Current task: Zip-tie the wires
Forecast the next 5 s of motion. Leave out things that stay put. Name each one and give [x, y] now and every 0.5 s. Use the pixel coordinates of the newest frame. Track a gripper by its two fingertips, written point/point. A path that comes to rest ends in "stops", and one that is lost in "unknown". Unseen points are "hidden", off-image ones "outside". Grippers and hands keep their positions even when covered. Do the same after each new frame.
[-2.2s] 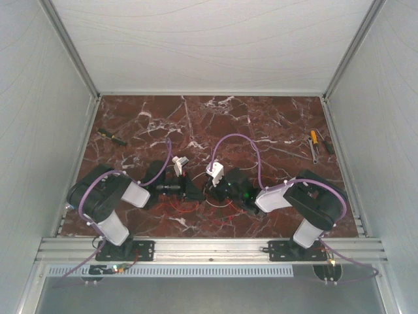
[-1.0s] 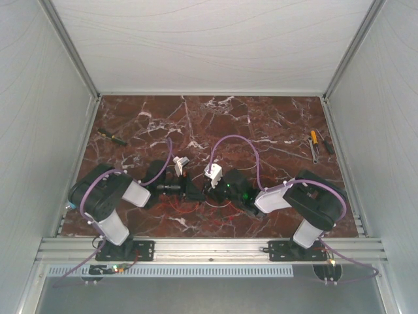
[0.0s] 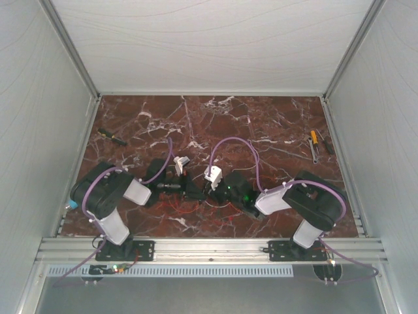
robot's left gripper: [206, 198]/[206, 198] [206, 197]/[206, 197] [205, 196]/[205, 196] [203, 193]/[203, 193] [202, 194]/[202, 194] [202, 190]/[202, 190] [201, 192]/[201, 192] [202, 191]/[202, 191] [202, 190]/[202, 190] [199, 195]/[199, 195] [199, 193]/[199, 193]

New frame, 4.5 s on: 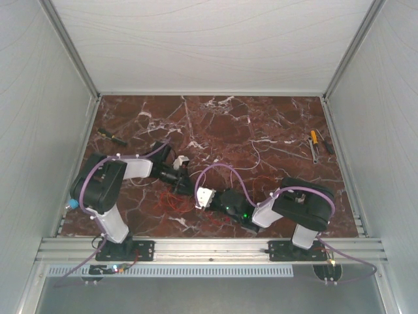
robot's left gripper: [199, 195]/[199, 195] [199, 194]/[199, 194] [197, 193]/[197, 193] [194, 198]/[194, 198] [194, 207]/[194, 207] [196, 208]/[196, 208] [197, 206]/[197, 206] [200, 203]/[200, 203] [200, 203]/[200, 203] [199, 203]/[199, 203] [200, 198]/[200, 198]
robot's right gripper: [203, 191]/[203, 191] [203, 191]/[203, 191] [203, 189]/[203, 189] [199, 188]/[199, 188] [196, 186]/[196, 186] [195, 182]/[197, 181] [194, 179]/[197, 178] [193, 180]/[196, 179] [189, 182]/[191, 182] [193, 183]/[193, 183] [206, 186]/[206, 186]

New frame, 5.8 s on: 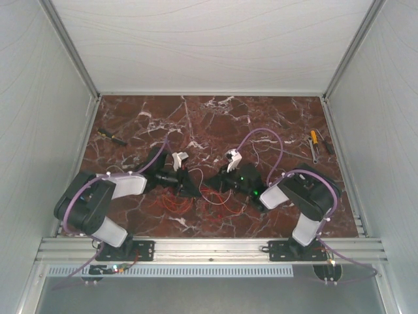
black zip tie: [195, 198] [195, 196] [195, 194] [194, 193] [193, 191] stops
robot's left gripper: [202, 195]/[202, 195] [198, 206]/[198, 206] [199, 200]/[199, 200] [204, 190]/[204, 190] [200, 185]/[200, 185] [200, 189]/[200, 189] [200, 186]/[200, 186] [201, 185]/[201, 185] [201, 185]/[201, 185] [202, 182]/[202, 182] [203, 182]/[203, 182]

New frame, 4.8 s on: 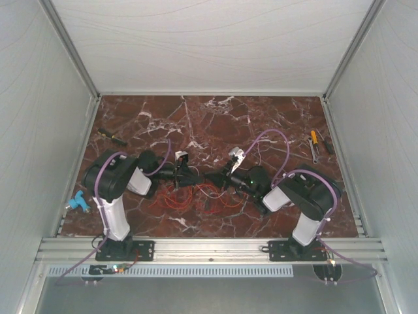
robot's right gripper: [205, 175]/[205, 175] [205, 174]/[205, 174] [206, 174]/[206, 174] [206, 174]/[206, 174] [206, 174]/[206, 174] [206, 173]/[206, 173] [206, 173]/[206, 173] [207, 169]/[207, 169] [204, 170]/[204, 170] [207, 169]/[207, 169] [210, 168]/[210, 168]

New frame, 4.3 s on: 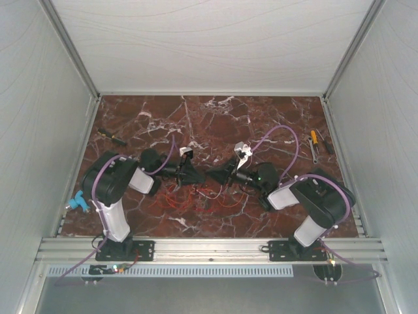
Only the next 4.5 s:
robot's left gripper: [206, 180]/[206, 180] [205, 179]/[205, 179] [205, 179]/[205, 179] [205, 179]/[205, 179] [205, 178]/[205, 178] [208, 174]/[208, 174] [208, 173]/[208, 173] [204, 177]/[204, 177] [200, 179]/[200, 179] [196, 177]/[196, 177]
robot's right gripper: [206, 171]/[206, 171] [210, 167]/[210, 167] [209, 169]/[209, 169] [206, 171]/[206, 171] [209, 165]/[209, 165] [212, 166]/[212, 166] [213, 164]/[213, 164] [218, 170]/[218, 170] [211, 165]/[216, 166] [217, 165]/[223, 167]

